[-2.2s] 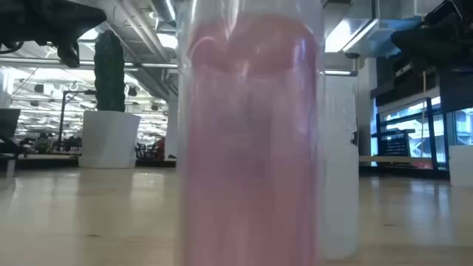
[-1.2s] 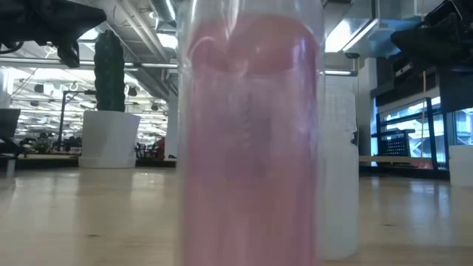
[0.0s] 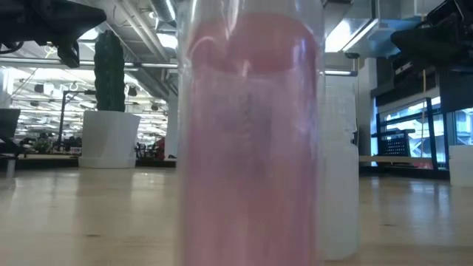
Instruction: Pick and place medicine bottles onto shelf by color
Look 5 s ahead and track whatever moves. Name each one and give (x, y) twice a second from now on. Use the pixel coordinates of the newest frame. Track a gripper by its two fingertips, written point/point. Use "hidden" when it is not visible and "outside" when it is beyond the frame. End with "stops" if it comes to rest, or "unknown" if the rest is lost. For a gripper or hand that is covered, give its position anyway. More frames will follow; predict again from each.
left gripper: (75, 67)/(106, 16) (77, 55)/(104, 7) outside outside (85, 10)/(121, 6) (96, 17)/(140, 11) (107, 25)/(159, 16) (112, 27)/(170, 20) (115, 25)/(175, 24) (144, 42)/(198, 37) (180, 63)/(225, 52)
right gripper: (391, 37)/(416, 68) (391, 36)/(416, 68) (393, 32)/(418, 65) (403, 16)/(425, 52) (400, 22)/(424, 52) stops

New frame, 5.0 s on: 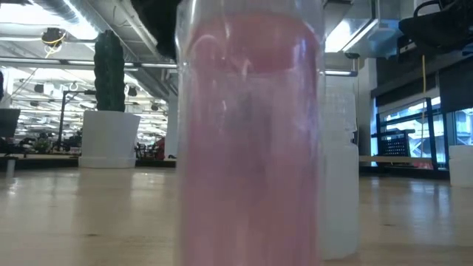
left gripper: (180, 63)/(225, 52) (184, 87)/(225, 77) (188, 111)/(225, 102) (191, 130)/(225, 122) (194, 128)/(222, 120) (196, 125)/(218, 119) (198, 118)/(216, 113) (202, 64)/(221, 60) outside outside outside
right gripper: (400, 24)/(424, 54) (400, 24)/(424, 54) (400, 25)/(424, 55) (400, 26)/(424, 55) (400, 26)/(424, 55) (400, 26)/(424, 55) (400, 26)/(424, 55) (400, 26)/(424, 55) (400, 24)/(424, 54) (397, 12)/(422, 42) outside

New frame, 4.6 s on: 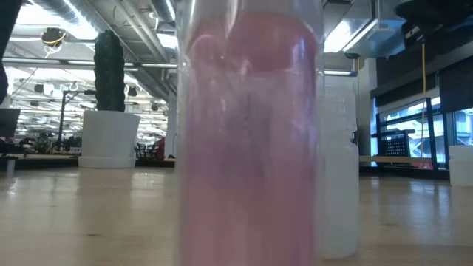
left gripper: outside outside outside (268, 80)/(285, 80) (268, 89)/(286, 89) (269, 101)/(286, 101) (270, 112)/(287, 112) (270, 121)/(286, 121) (270, 128)/(285, 128) (267, 129)/(288, 129) (260, 126)/(293, 126)

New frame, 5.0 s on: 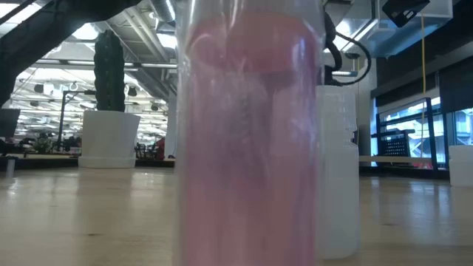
left gripper: (260, 126)/(293, 126) (255, 92)/(288, 92) outside outside outside outside outside outside outside outside outside
right gripper: outside outside outside outside outside (350, 25)/(362, 25) (337, 31)/(350, 28) (322, 55)/(339, 54) (308, 99)/(334, 102) (306, 121)/(335, 123) (307, 128)/(333, 129)

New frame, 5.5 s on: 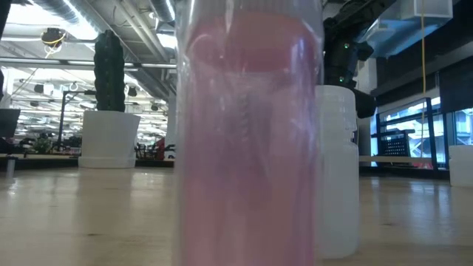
small white medicine bottle: hidden hidden hidden (333, 102) (350, 122) (359, 137) (357, 142) stops
right gripper: (309, 134)/(330, 136) (312, 120)/(334, 123) (316, 105)/(338, 110) (325, 103)/(346, 108) (344, 122)/(360, 121) (353, 136)/(366, 132) (351, 142)/(362, 138) (351, 144)/(362, 141) (351, 144)/(363, 140) (351, 143)/(364, 139) (352, 141)/(366, 137)

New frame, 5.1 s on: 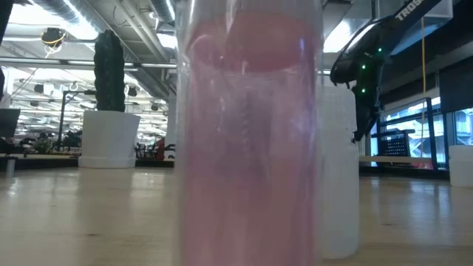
left gripper: outside outside outside outside (211, 80)/(255, 78) (208, 97)/(255, 94) (207, 111)/(255, 107) (207, 120)/(254, 116) (208, 127)/(250, 124) (213, 130)/(246, 127) (218, 132)/(242, 129)
right gripper: (352, 141)/(366, 137) (350, 112)/(365, 113) (344, 52)/(357, 58) outside outside outside outside outside (365, 15)/(380, 18) stops

